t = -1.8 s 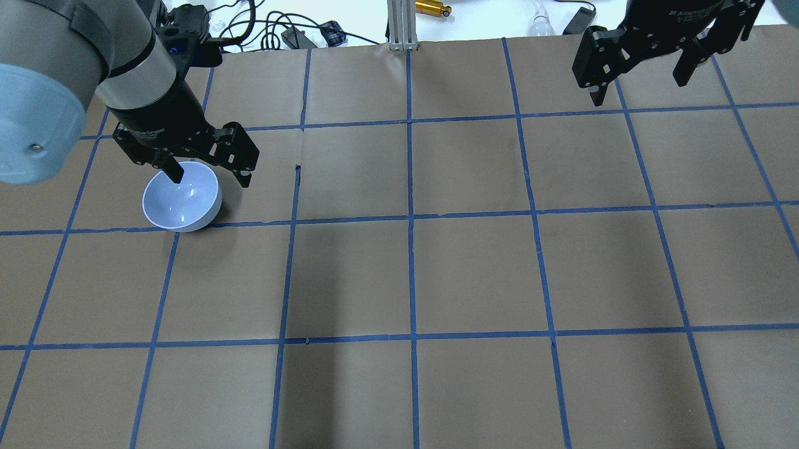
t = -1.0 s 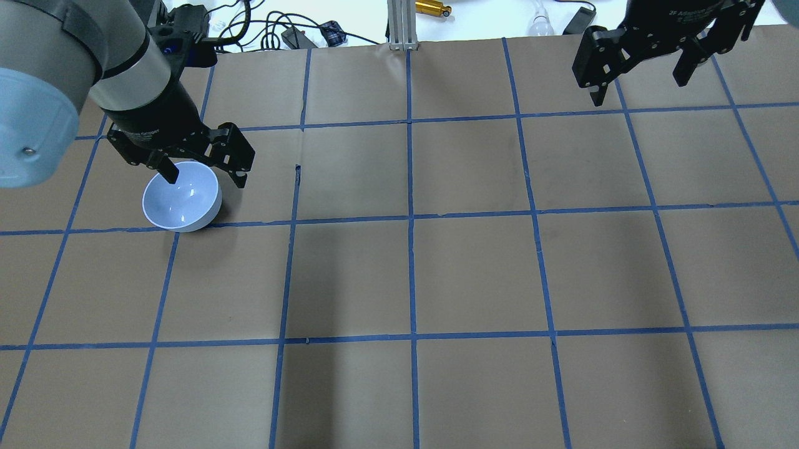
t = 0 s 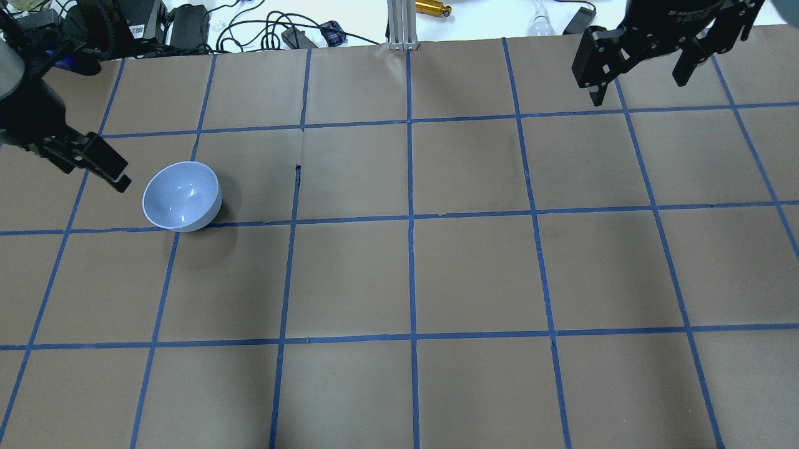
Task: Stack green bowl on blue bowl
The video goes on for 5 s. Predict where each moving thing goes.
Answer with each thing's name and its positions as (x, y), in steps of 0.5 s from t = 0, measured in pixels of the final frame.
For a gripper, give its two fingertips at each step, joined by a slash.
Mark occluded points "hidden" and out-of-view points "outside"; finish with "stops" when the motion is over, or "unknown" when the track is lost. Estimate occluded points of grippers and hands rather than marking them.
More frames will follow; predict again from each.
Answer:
robot's left gripper: (73, 172)/(122, 188) outside/(16, 225) outside outside outside outside outside outside outside outside outside

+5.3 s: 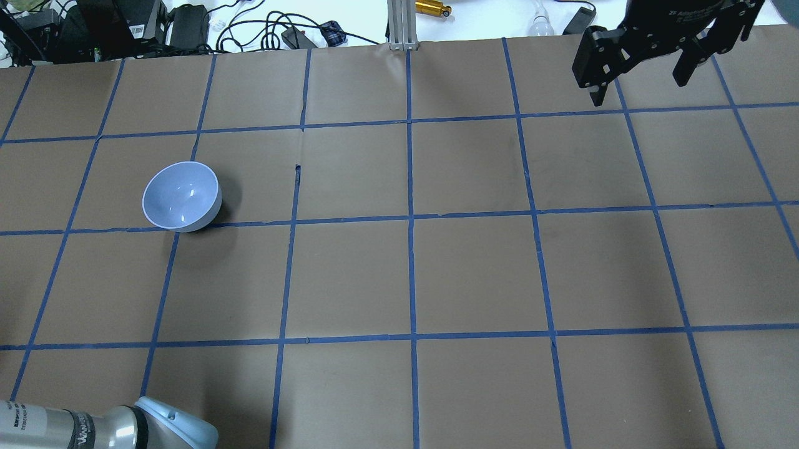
green bowl: hidden hidden hidden hidden hidden (87, 133) (146, 151) (167, 160) (170, 171) (176, 192) (177, 193)
robot's left gripper: outside outside outside outside (1, 184)/(1, 186) (94, 169)/(94, 171) (160, 184)/(160, 186) (177, 193)/(178, 195) (179, 204)/(179, 206) (176, 199)/(182, 216) (148, 176)/(179, 202)

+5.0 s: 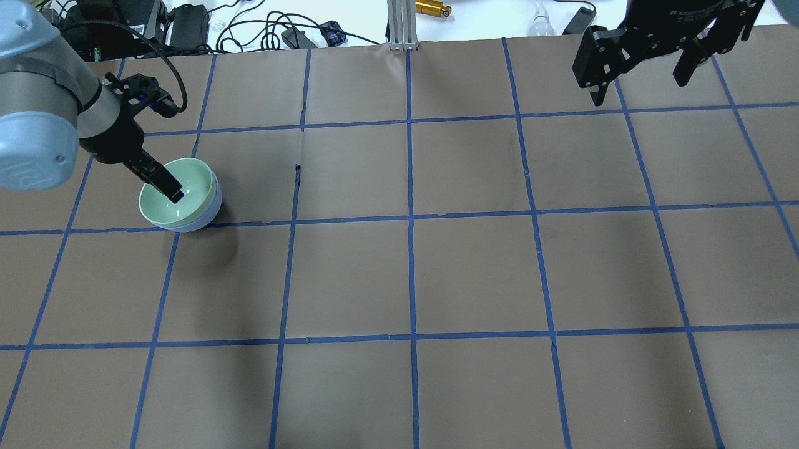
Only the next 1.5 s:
robot's left gripper: (146, 176)/(179, 200) (142, 162)/(192, 169) (171, 149)/(231, 148) (179, 158)/(243, 156)

